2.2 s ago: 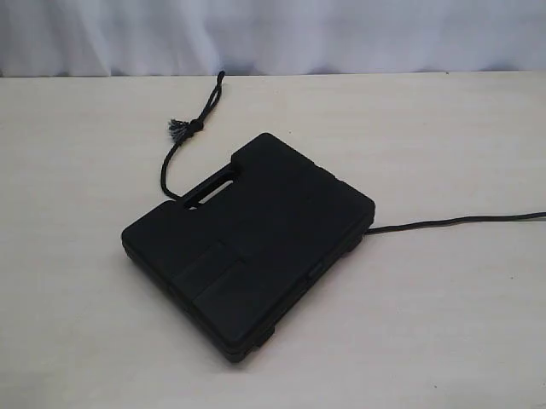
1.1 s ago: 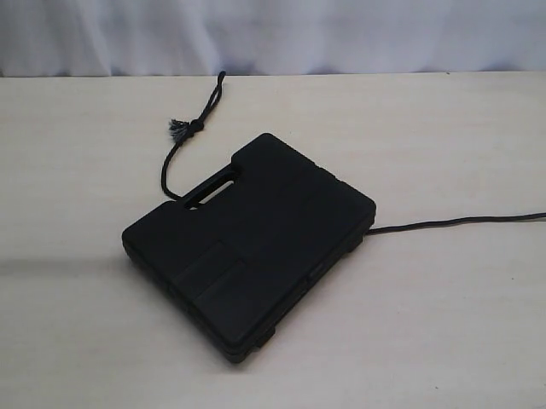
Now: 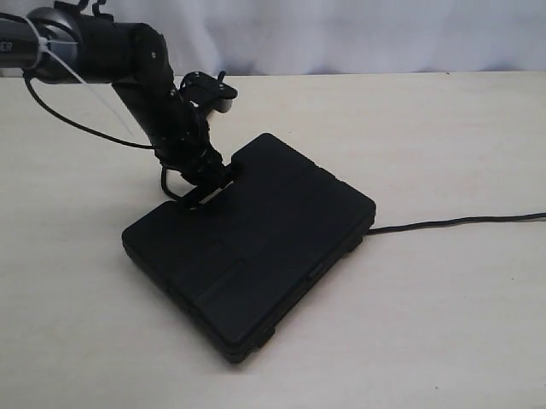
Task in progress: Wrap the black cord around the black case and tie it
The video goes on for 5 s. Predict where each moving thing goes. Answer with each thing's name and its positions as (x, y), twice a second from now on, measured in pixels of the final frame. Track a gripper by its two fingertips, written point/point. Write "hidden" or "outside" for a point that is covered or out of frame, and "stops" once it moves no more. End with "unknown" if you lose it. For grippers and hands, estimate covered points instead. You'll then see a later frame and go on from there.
black plastic case: (249, 243) (249, 241) (246, 220) (261, 204) (270, 184) (268, 163) (271, 160) stops
black cord: (290, 196) (290, 196) (287, 178) (287, 164) (287, 157) (286, 152) stops
robot's left gripper: (198, 179)/(217, 193) (216, 191)/(224, 198) (204, 173)/(214, 175) (209, 181)/(220, 179) (222, 141)/(236, 137) (238, 98)/(252, 92) (241, 96)/(255, 90) (242, 97)/(256, 90) (242, 97)/(256, 91) (243, 100)/(257, 93) (244, 101)/(258, 95)
robot's right gripper: outside outside outside outside (462, 170)/(464, 169) (394, 216)/(396, 215) (304, 259)/(307, 255) (385, 214)/(388, 211) (309, 256)/(313, 253) (221, 272)/(294, 217) (221, 246)/(289, 204)

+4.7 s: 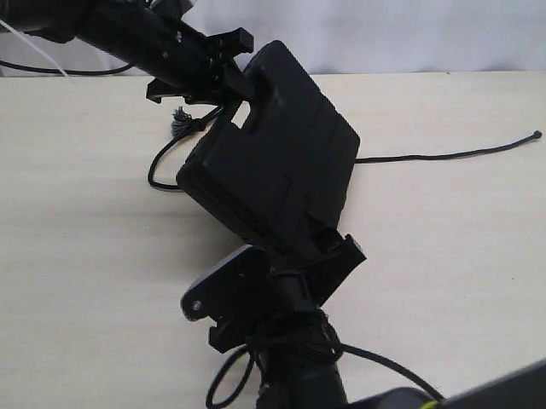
black plastic case: (271, 160) (277, 162) (288, 163) (307, 155) (316, 124) (358, 109) (331, 130) (315, 143) (327, 145) (356, 147) (371, 148)
black cord: (286, 152) (285, 152) (284, 151) (278, 149) (260, 141) (280, 179) (280, 179) (281, 179) (283, 181) (289, 186) (308, 187)
robot's left gripper: (244, 100)/(258, 93) (245, 103)/(259, 96) (247, 101)/(261, 94) (146, 48)/(175, 62) (143, 103)/(164, 127) (146, 124)/(166, 146) (146, 126)/(166, 148) (169, 118)/(188, 138) (187, 128)/(188, 130) (191, 133)/(192, 135) (236, 128)/(236, 130)
robot's right gripper: (236, 269)/(307, 218) (228, 228)/(292, 188) (246, 211)/(293, 180) (296, 194)/(344, 173) (297, 146)/(344, 128) (330, 90)/(387, 76) (341, 162)/(390, 148) (308, 187)/(354, 169) (331, 201)/(377, 181) (358, 211)/(405, 193) (369, 212)/(417, 196)

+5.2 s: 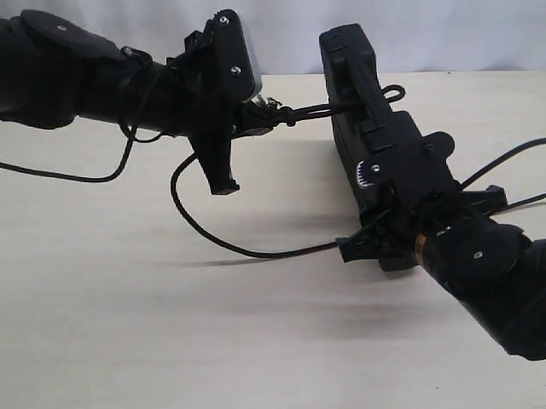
black plastic case: (371, 148) (341, 160) (342, 160) (342, 160) (342, 160) (342, 160) (342, 160) (342, 160) (343, 160) (328, 174) (304, 198)
black cord: (322, 186) (334, 184) (336, 184) (336, 184) (336, 184) (336, 184) (336, 184) (336, 184) (335, 185) (340, 186) (350, 187)
robot's left gripper: (266, 123)/(266, 126) (300, 119)/(300, 121) (299, 120)/(300, 122) (299, 120)/(300, 122) (300, 120)/(300, 122) (300, 120)/(300, 122) (300, 120)/(300, 122) (300, 120)/(301, 122) (302, 121)/(303, 123) (286, 109)/(290, 147) (274, 137)/(265, 178)
robot's right gripper: (365, 216)/(413, 199) (326, 259)/(388, 225) (346, 205)/(423, 175) (388, 78)/(450, 83) (371, 19)/(403, 47) (421, 25)/(466, 37) outside (396, 79)/(426, 87) (388, 107)/(396, 110) (401, 74)/(405, 76) (400, 79)/(403, 80)

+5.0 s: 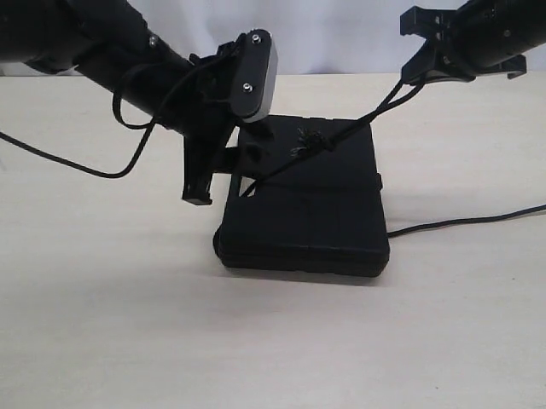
black plastic case: (304, 198) (304, 198) (304, 198) (304, 198) (304, 198) (304, 198) (304, 198) (307, 196) (325, 187) (336, 179) (338, 177)
black cord: (350, 187) (350, 187) (350, 187) (350, 188) (354, 192) (358, 198) (357, 194) (352, 175) (352, 157) (354, 149) (352, 150)
robot's left gripper: (274, 137)/(265, 178) (300, 141)/(304, 178) (322, 153)/(324, 161) (321, 149)/(322, 153) (321, 161)/(322, 166) (329, 175)/(329, 179) (329, 175)/(329, 179) (310, 137)/(311, 141) (296, 119)/(297, 122) (299, 115)/(301, 118) (283, 119)/(285, 122)
robot's right gripper: (400, 79)/(403, 80) (394, 80)/(398, 81) (394, 79)/(397, 81) (399, 87)/(434, 94) outside (538, 197)/outside (514, 208)/(536, 218) (493, 136)/(497, 137) (470, 36)/(475, 36) (440, 34)/(444, 32) (418, 118)/(421, 116)

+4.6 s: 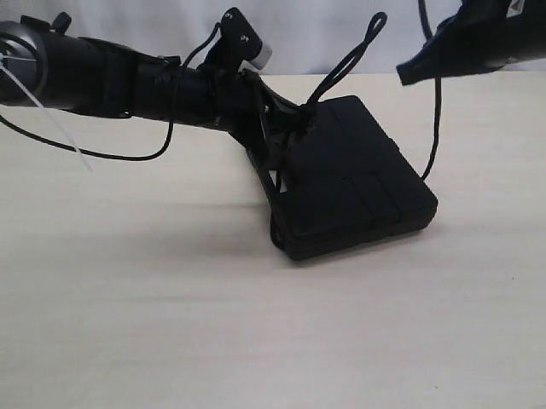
black cord: (354, 147) (352, 151) (350, 154) (350, 159) (350, 162) (350, 163) (350, 163) (353, 167) (357, 171) stops
robot's left gripper: (301, 118)/(303, 121) (291, 123)/(293, 126) (302, 139)/(303, 143) (293, 163)/(294, 168) (305, 122)/(314, 160) (331, 59)/(355, 85) (349, 49)/(366, 55) (365, 51)/(366, 51) (372, 30)/(372, 30) (377, 13)/(377, 13) (354, 19)/(375, 23)
robot's right gripper: (426, 56)/(430, 54) (417, 126)/(420, 124) (404, 121)/(407, 118) (394, 112)/(397, 110) (393, 112)/(397, 110) (393, 111)/(396, 109) (393, 111)/(396, 109) (393, 111)/(396, 109) (411, 70)/(437, 47) (372, 97)/(385, 81) (382, 69)/(385, 66)

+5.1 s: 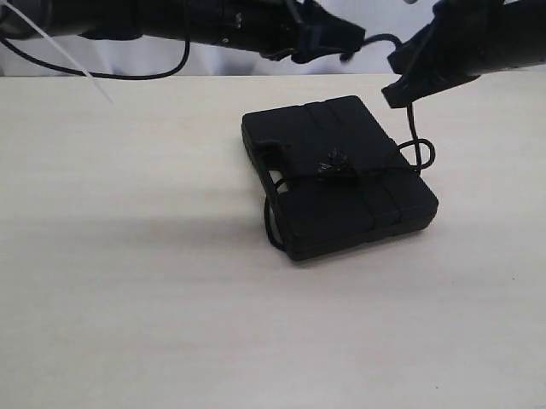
black plastic case: (338, 177) (338, 177) (338, 177) (338, 177) (340, 177) (296, 180) (255, 183) (258, 183) (258, 183) (249, 180) (208, 174)
black cord: (358, 173) (365, 172) (370, 171) (370, 171) (370, 170) (351, 176) (336, 181) (338, 181) (338, 181) (331, 180) (302, 174)
robot's left gripper: (340, 31)/(363, 40) (235, 122)/(258, 135) (242, 165)/(270, 169) (249, 176)/(277, 175) (260, 167)/(282, 167) (220, 124)/(230, 123) (176, 118)/(176, 118) (207, 159)/(222, 162) (178, 154)/(206, 161) (196, 166)/(210, 168) (154, 137)/(165, 136)
robot's right gripper: (392, 66)/(396, 63) (454, 42)/(458, 40) (455, 40)/(459, 38) (455, 40)/(459, 38) (450, 48)/(455, 47) (486, 34)/(491, 33) outside outside outside stops

